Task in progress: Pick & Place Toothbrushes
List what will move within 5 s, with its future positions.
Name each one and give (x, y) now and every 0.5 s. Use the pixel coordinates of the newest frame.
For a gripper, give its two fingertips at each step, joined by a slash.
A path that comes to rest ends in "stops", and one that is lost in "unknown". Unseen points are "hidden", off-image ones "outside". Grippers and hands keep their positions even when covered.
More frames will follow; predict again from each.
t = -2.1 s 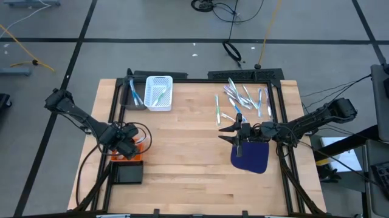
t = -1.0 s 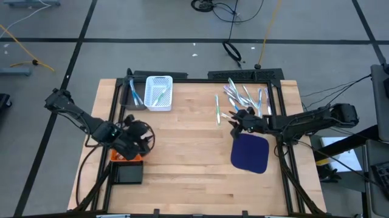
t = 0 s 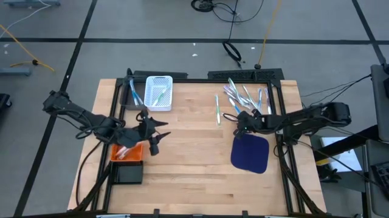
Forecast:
pink wrapped toothbrush: (234, 120) (235, 119) (229, 119) (226, 125) (223, 130) (223, 130) (224, 130) (224, 130) (224, 130) (224, 131) (218, 132)
robot's left gripper: (169, 123)/(172, 132) (169, 123)/(171, 131) (169, 123)/(171, 131) (172, 123)/(175, 131) (191, 125)/(193, 133) (208, 123)/(209, 132) (213, 123)/(214, 131) (222, 127)/(222, 136) (224, 128)/(224, 136) (224, 132)/(224, 132) (213, 132)/(213, 133)
robot's right gripper: (238, 124)/(241, 121) (239, 123)/(239, 122) (226, 122)/(227, 121) (219, 126)/(219, 126) (220, 131)/(220, 130) (220, 132)/(220, 131) stops

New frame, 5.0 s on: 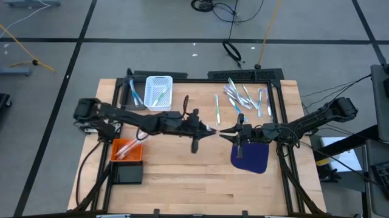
pink wrapped toothbrush: (221, 132) (179, 134) (151, 136) (140, 142) (134, 145) stops
robot's left gripper: (215, 133)/(215, 133) (178, 133)/(178, 134) (154, 136)/(154, 137) (141, 139)/(141, 139) (130, 143)/(130, 143) (127, 143)/(128, 144) (128, 142)/(129, 143) (127, 139)/(132, 144) (137, 133)/(143, 140) (155, 130)/(160, 137) (161, 123)/(166, 131)
robot's right gripper: (220, 135)/(220, 132) (220, 135)/(220, 132) (220, 135)/(220, 132) (220, 135)/(220, 132) (220, 135)/(220, 132) (220, 135)/(220, 132) (220, 135)/(220, 132) (220, 126)/(221, 123) (231, 115)/(233, 113) (243, 116)/(245, 115) (241, 119)/(243, 117)

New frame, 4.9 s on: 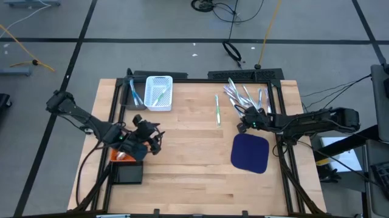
blue wrapped toothbrush: (238, 110) (241, 110) (242, 109) (231, 111) (215, 111) (211, 117) (211, 120) (211, 122) (211, 121) (212, 121) (195, 115)
robot's left gripper: (161, 124)/(165, 132) (161, 122)/(166, 130) (161, 122)/(166, 130) (161, 123)/(166, 130) (165, 123)/(170, 130) (184, 120)/(188, 128) (203, 117)/(205, 125) (207, 114)/(208, 122) (208, 114)/(208, 116) (208, 116)/(208, 116) (201, 114)/(201, 114)
robot's right gripper: (241, 119)/(243, 117) (243, 119)/(245, 118) (245, 119)/(245, 119) (234, 117)/(234, 117) (221, 120)/(221, 120) (220, 129)/(220, 129) (222, 133)/(222, 133) (222, 134)/(222, 134) (222, 134)/(222, 134) (222, 134)/(222, 134) (221, 132)/(222, 125)

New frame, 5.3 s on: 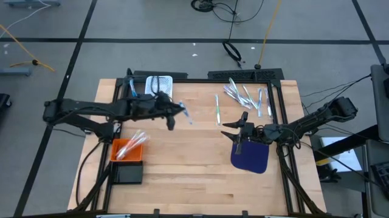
blue wrapped toothbrush: (185, 112) (146, 96) (137, 94) (133, 93) stops
robot's left gripper: (185, 107)/(185, 107) (147, 90)/(147, 90) (132, 81)/(133, 81) (129, 81)/(129, 81) (131, 84)/(131, 84) (127, 84)/(133, 84) (124, 83)/(132, 83) (124, 81)/(133, 82) (141, 87)/(148, 90) (164, 102)/(168, 107) (177, 112)/(180, 118)
robot's right gripper: (221, 131)/(222, 125) (221, 131)/(222, 125) (221, 131)/(222, 125) (221, 131)/(222, 125) (221, 130)/(222, 124) (221, 130)/(222, 124) (221, 129)/(222, 124) (221, 120)/(223, 115) (230, 105)/(234, 102) (244, 101)/(249, 98) (249, 104)/(253, 102)

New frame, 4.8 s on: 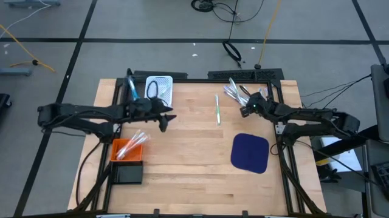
green wrapped toothbrush: (250, 97) (250, 97) (250, 97) (250, 97) (250, 97) (239, 100) (221, 105) (203, 111) (200, 114) stops
robot's left gripper: (173, 109)/(177, 116) (179, 114)/(182, 121) (180, 115)/(183, 122) (180, 116)/(183, 123) (180, 117)/(183, 123) (181, 115)/(184, 121) (186, 111)/(189, 117) (187, 109)/(189, 117) (190, 109)/(192, 117) (194, 107)/(196, 115) (198, 111)/(199, 113)
robot's right gripper: (248, 103)/(253, 101) (251, 105)/(256, 103) (253, 104)/(257, 101) (254, 107)/(259, 105) (256, 106)/(256, 106) (243, 102)/(243, 102) (224, 111)/(224, 111) (215, 121)/(215, 121) (212, 125)/(212, 125) stops

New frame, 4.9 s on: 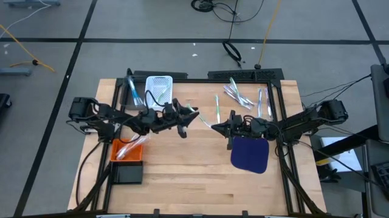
green wrapped toothbrush: (200, 116) (200, 118) (187, 110) (154, 95) (152, 91) (155, 94) (158, 95) (158, 95) stops
robot's left gripper: (198, 109)/(199, 113) (199, 113)/(199, 113) (187, 103)/(187, 103) (160, 89)/(161, 89) (153, 82)/(154, 82) (155, 84)/(156, 84) (157, 86)/(158, 86) (153, 83)/(159, 85) (157, 84)/(165, 87) (182, 99)/(188, 107) (187, 120)/(191, 130)
robot's right gripper: (212, 126)/(212, 126) (212, 127)/(212, 126) (211, 129)/(212, 123) (211, 129)/(212, 124) (211, 129)/(212, 124) (211, 128)/(212, 123) (211, 128)/(213, 123) (211, 128)/(213, 123) (212, 127)/(213, 122) (213, 120)/(216, 116) (227, 106)/(231, 104)

